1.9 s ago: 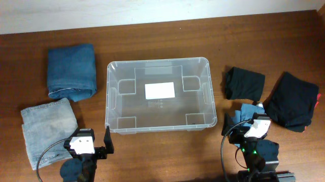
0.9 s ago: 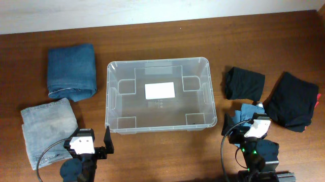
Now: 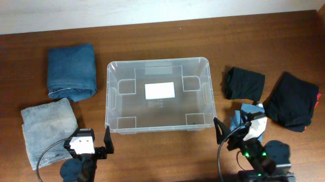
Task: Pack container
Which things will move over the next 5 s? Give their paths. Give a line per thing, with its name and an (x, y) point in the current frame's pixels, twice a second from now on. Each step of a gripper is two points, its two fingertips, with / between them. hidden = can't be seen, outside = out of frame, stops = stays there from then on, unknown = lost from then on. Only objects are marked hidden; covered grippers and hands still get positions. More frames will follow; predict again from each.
small black folded garment: (244, 84) (244, 84) (244, 84) (244, 84) (239, 84) (202, 84) (165, 84) (137, 86) (143, 95) (147, 95) (147, 95)
robot's right gripper: (215, 118)/(238, 113) (220, 93)/(244, 89) (263, 57)/(281, 73) (256, 72)/(269, 87) (247, 81)/(251, 86) (253, 64)/(253, 64) (177, 66)/(178, 66) (139, 82)/(140, 82) (143, 88)/(152, 90) (158, 76)/(180, 80) (281, 62)/(299, 83)

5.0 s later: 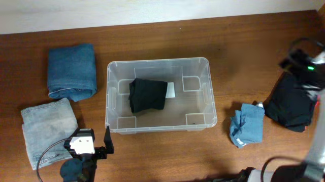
black garment with red trim: (293, 102) (293, 102) (293, 102) (293, 102) (291, 100) (287, 86) (240, 67) (178, 70) (154, 90) (161, 103) (161, 105)
robot's right gripper: (281, 62)/(299, 83) (301, 97)/(309, 119) (308, 102)/(315, 123) (303, 97)/(305, 114) (300, 107)/(301, 111) (295, 96)/(295, 96) (255, 57)/(255, 57) (179, 71)/(179, 71) (153, 89)/(154, 89) (167, 108)/(167, 108) (164, 108)/(169, 100)

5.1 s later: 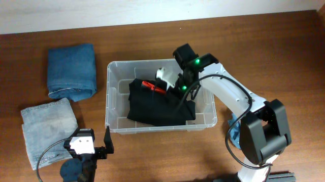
small blue folded garment: (246, 126) (246, 126) (246, 126) (246, 126) (246, 126) (244, 126) (242, 125) (241, 122) (209, 86) (137, 89) (138, 113)
robot's right gripper: (165, 105)/(170, 96) (165, 83)/(165, 83) (163, 99)/(163, 99) (159, 100)/(170, 96) (242, 60)/(261, 75) (266, 101)/(277, 123) (246, 113)/(252, 124) (247, 112)/(247, 112) (212, 74)/(212, 74) (131, 83)/(131, 83) (134, 109)/(136, 109)

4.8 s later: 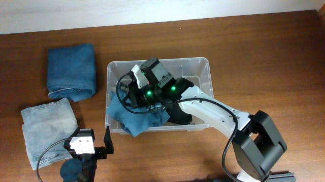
robot's left gripper: (80, 128)/(107, 127) (80, 128)/(107, 127) (80, 128)/(107, 127) (80, 128)/(107, 127) (80, 128)/(107, 127) (80, 128)/(107, 127) (77, 130)/(105, 126) (55, 91)/(87, 86) (15, 127)/(34, 105) (20, 157)/(29, 134) (29, 149)/(35, 130)
robot's right gripper: (123, 104)/(123, 104) (133, 112)/(148, 105) (138, 97)/(138, 97) (139, 126)/(139, 125) (124, 97)/(136, 89) (247, 51)/(268, 66) (265, 61)/(283, 81) stops

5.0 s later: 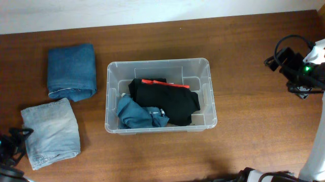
light blue folded jeans: (51, 133) (61, 129) (45, 115) (57, 92) (128, 75) (165, 82) (176, 88) (164, 91) (156, 95) stops
robot's left gripper: (29, 149)/(35, 130) (46, 131)/(48, 125) (48, 125)/(48, 122) (33, 81)/(35, 81) (121, 66)/(123, 68) (173, 66)/(176, 66) (170, 73)/(173, 71) (146, 84)/(150, 82) (108, 77)/(123, 65) (31, 75)/(54, 60) (47, 96)/(56, 82)

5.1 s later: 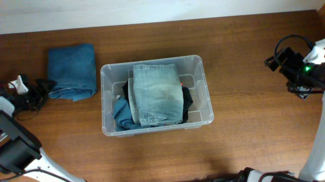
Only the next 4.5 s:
dark blue folded jeans: (72, 72) (74, 70) (72, 71) (134, 67) (160, 78) (165, 87) (163, 88) (155, 88) (152, 91) (151, 96)
robot's left gripper: (51, 94)/(59, 81) (62, 88)/(63, 85) (57, 79)/(58, 77) (101, 63)/(104, 65) (153, 79)/(156, 80) (165, 84)/(167, 85) (134, 89)/(138, 90) (100, 67)/(122, 69) (148, 72)/(156, 75) (138, 72)/(149, 75)

